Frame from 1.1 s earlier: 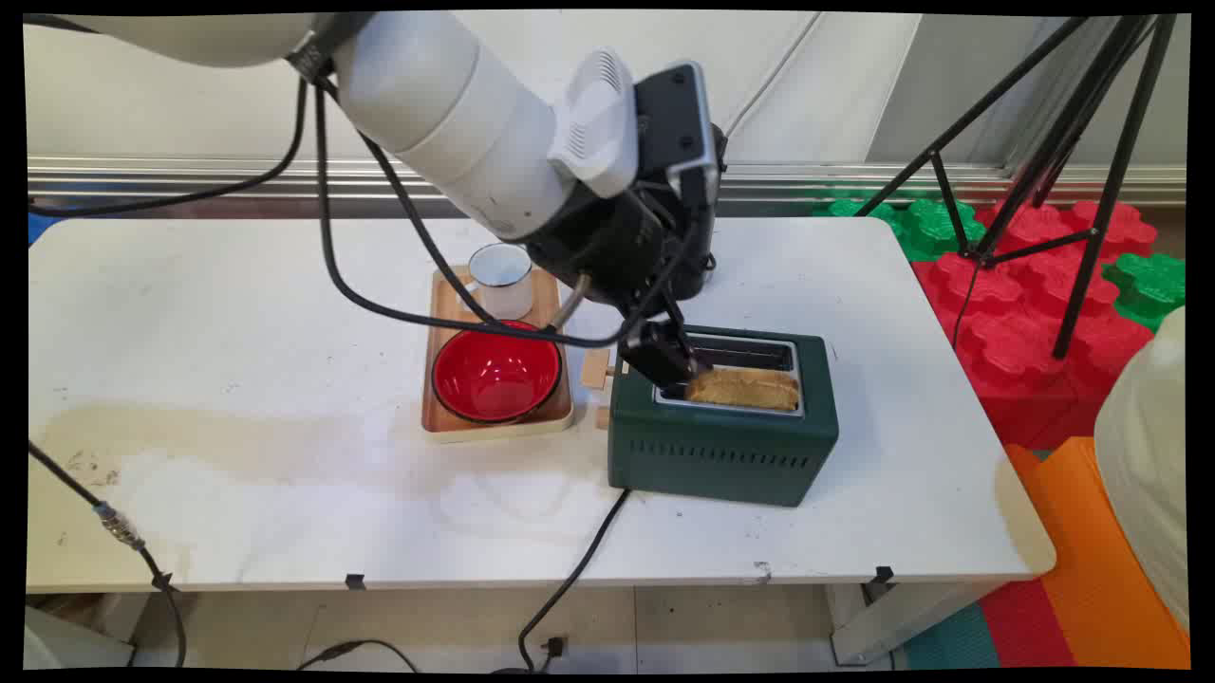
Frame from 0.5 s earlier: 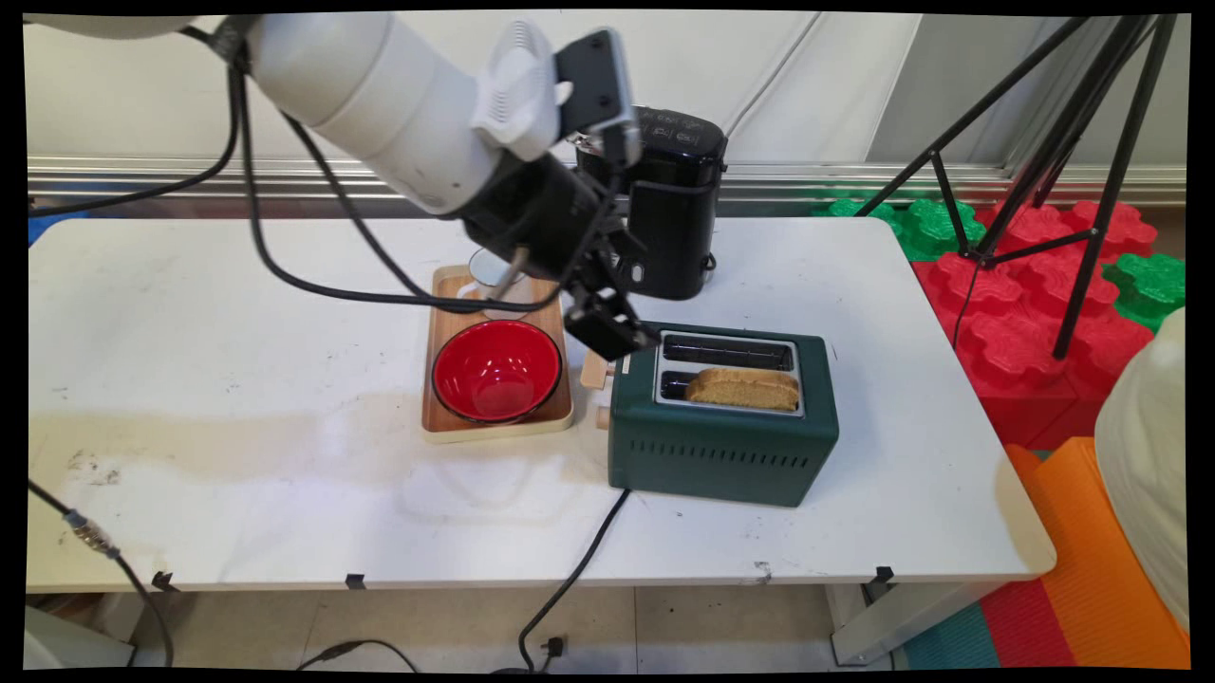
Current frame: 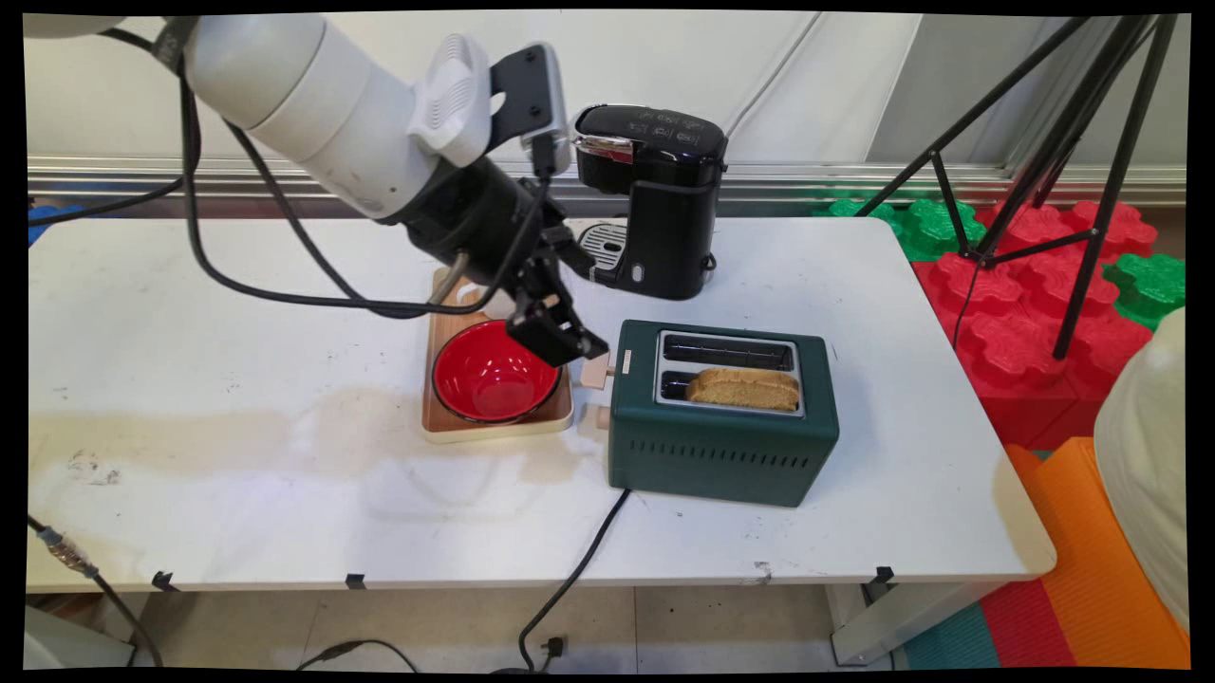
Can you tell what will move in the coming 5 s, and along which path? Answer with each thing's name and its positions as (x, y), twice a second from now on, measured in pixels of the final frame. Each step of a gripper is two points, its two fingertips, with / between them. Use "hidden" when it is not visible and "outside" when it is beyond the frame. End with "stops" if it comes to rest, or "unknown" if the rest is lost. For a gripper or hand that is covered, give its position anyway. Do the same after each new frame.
black robot gripper: (607, 349)/(594, 266) (582, 357)/(571, 271) (575, 359)/(563, 274) (587, 359)/(574, 278) (592, 362)/(581, 290) (596, 351)/(589, 318) (599, 348)/(596, 338) (602, 360)/(601, 349) (606, 372)/(606, 360) (604, 381)/(604, 370) (603, 390)/(603, 380)

